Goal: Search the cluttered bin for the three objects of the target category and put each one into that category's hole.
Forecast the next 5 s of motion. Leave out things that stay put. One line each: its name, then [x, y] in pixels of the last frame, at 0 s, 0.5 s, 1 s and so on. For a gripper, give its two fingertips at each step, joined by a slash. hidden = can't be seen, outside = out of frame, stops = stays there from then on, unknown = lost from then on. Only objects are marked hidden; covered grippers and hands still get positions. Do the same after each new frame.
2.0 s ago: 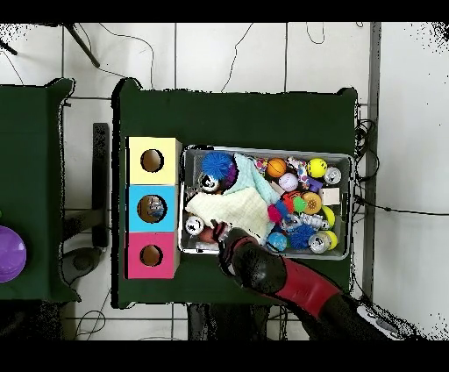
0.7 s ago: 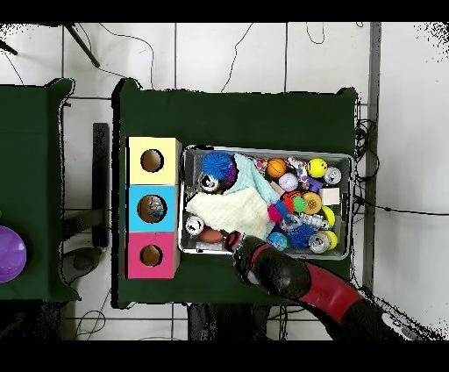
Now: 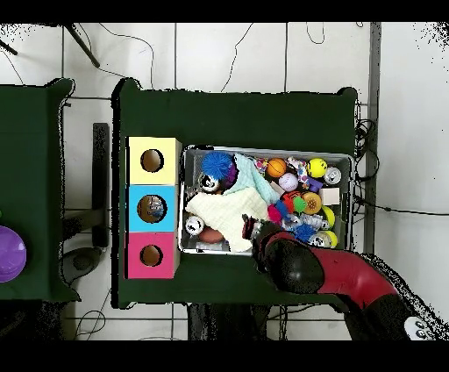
gripper: [260, 211]/[274, 214] [281, 201]/[295, 203] [295, 201]/[309, 203] [295, 205]/[308, 206] [293, 207]/[307, 207] [293, 207]/[307, 207] [284, 207]/[298, 207] [276, 204]/[289, 204] [287, 208]/[300, 209] [289, 208]/[302, 209] [279, 204]/[291, 205]

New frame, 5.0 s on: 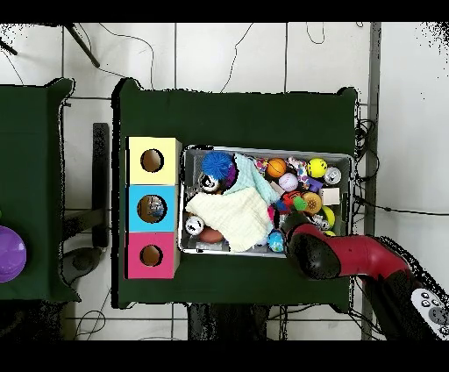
gripper: [279, 205]/[292, 205] [272, 204]/[285, 204] [270, 204]/[283, 205] [280, 202]/[293, 202] [284, 204]/[297, 204] [283, 201]/[297, 202] [286, 199]/[299, 200] [291, 199]/[304, 200] [304, 210]/[318, 212] [299, 223]/[312, 225] [287, 227]/[300, 228]

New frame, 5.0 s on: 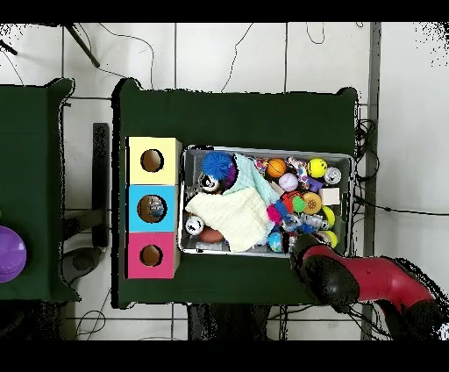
gripper: [286, 227]/[300, 228] [281, 231]/[294, 231] [280, 234]/[293, 234] [280, 237]/[293, 237] [284, 237]/[296, 238] [290, 234]/[303, 235] [288, 226]/[301, 227] [288, 220]/[301, 221] [289, 221]/[302, 222] [286, 220]/[298, 221] [284, 218]/[296, 219]

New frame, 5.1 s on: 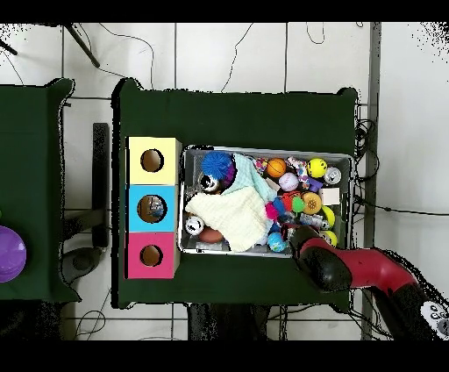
gripper: [284, 218]/[296, 219] [284, 217]/[296, 217] [285, 215]/[295, 215] [287, 209]/[287, 209] [285, 208]/[285, 208] [293, 214]/[293, 214] [301, 214]/[301, 214] [289, 210]/[289, 210] [282, 206]/[282, 206] [287, 209]/[287, 209] [283, 210]/[287, 210]

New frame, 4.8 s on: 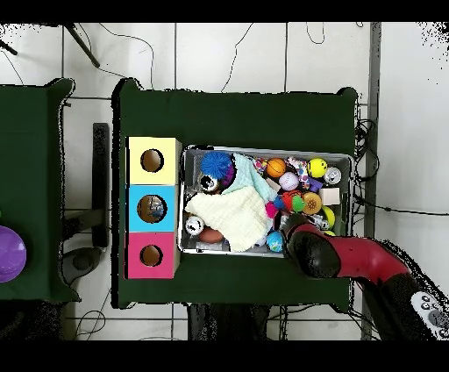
gripper: [287, 210]/[287, 210] [277, 210]/[290, 212] [274, 218]/[287, 219] [280, 229]/[293, 231] [274, 232]/[286, 233] [271, 230]/[283, 231] [280, 228]/[292, 231] [281, 226]/[292, 229] [275, 224]/[287, 226] [278, 216]/[289, 218] [280, 214]/[291, 216]

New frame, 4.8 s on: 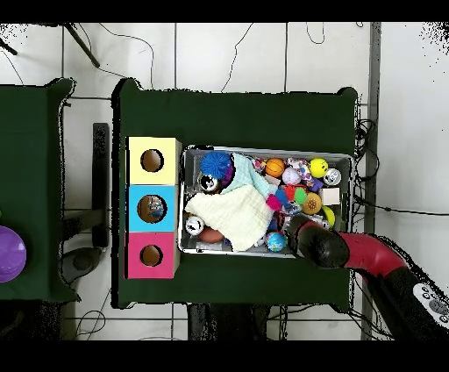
multicolour pom-pom toy: [287, 197] [287, 197] [288, 195] [289, 192] [290, 189] [289, 188] [289, 187] [289, 187] [289, 188] [290, 189] [290, 194]
gripper: [279, 214]/[290, 217] [281, 212]/[292, 214] [283, 209]/[294, 211] [287, 205]/[298, 208] [287, 203]/[299, 206] [287, 203]/[298, 205] [293, 204]/[293, 204] stops

